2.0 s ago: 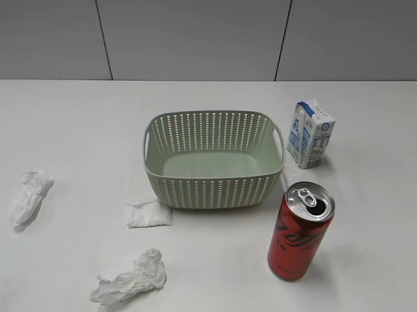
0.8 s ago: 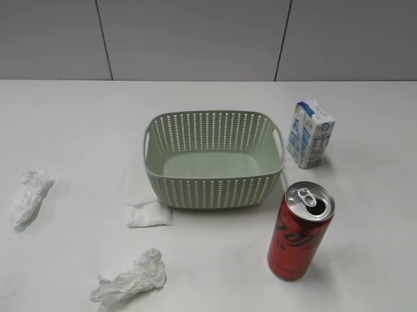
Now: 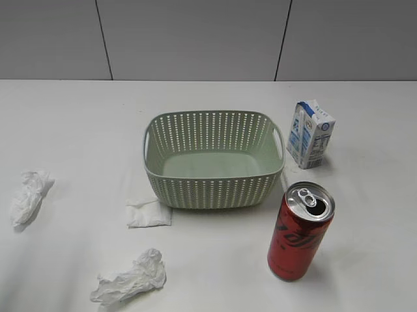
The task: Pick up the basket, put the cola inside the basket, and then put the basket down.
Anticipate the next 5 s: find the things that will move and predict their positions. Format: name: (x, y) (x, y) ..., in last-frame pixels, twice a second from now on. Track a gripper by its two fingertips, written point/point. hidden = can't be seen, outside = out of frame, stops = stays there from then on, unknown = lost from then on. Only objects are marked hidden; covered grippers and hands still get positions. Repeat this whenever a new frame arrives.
green perforated basket: (214, 159) (214, 159) (214, 159) (214, 159) (214, 159) (218, 154) (211, 144) (199, 138) stops
robot's left gripper: outside (49, 66)/(87, 71) (111, 112)/(145, 115) (126, 156)/(158, 158) (142, 168)/(162, 168) (158, 163)/(158, 163) (151, 149)/(151, 149) (136, 143)/(136, 143) stops
robot's right gripper: outside outside outside outside outside outside outside outside (311, 180)/(359, 174) (284, 201)/(339, 193) (279, 225)/(329, 217)

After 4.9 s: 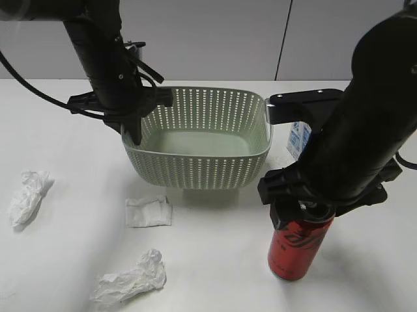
green perforated basket: (197, 137) (197, 137) (198, 136) (218, 145) (238, 155) (238, 155) (238, 155) (237, 156) (236, 157) (229, 153) (224, 149)
red cola can: (300, 231) (300, 231) (317, 184) (297, 150) (277, 116) (266, 126) (260, 136) (253, 143) (248, 144) (242, 139) (237, 135)
robot's left gripper: (138, 142)/(138, 142) (138, 142)/(138, 142) (140, 141)/(140, 141) (173, 151)/(173, 151) (175, 152)/(175, 152) (175, 152)/(175, 152) (175, 151)/(175, 151) (174, 152)/(174, 152) (172, 154)/(172, 154) (162, 149)/(162, 149) (166, 153)/(166, 153)
robot's right gripper: (279, 222)/(331, 214) (283, 226)/(322, 221) (296, 177)/(337, 169) (299, 46)/(341, 33) (259, 108)/(290, 95) (247, 123)/(275, 111) (247, 127)/(275, 114) (232, 121)/(269, 106) (237, 47)/(278, 38) (364, 19)/(406, 19) outside

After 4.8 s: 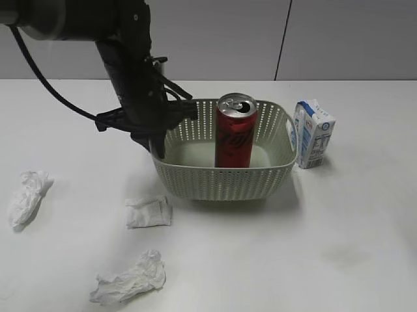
robot's left gripper: (163, 155)/(163, 155) (170, 147)/(170, 147) (167, 146)/(174, 145) (157, 145)/(187, 141) (90, 101)/(131, 96) (23, 102)/(66, 103) outside/(9, 92) outside outside outside outside

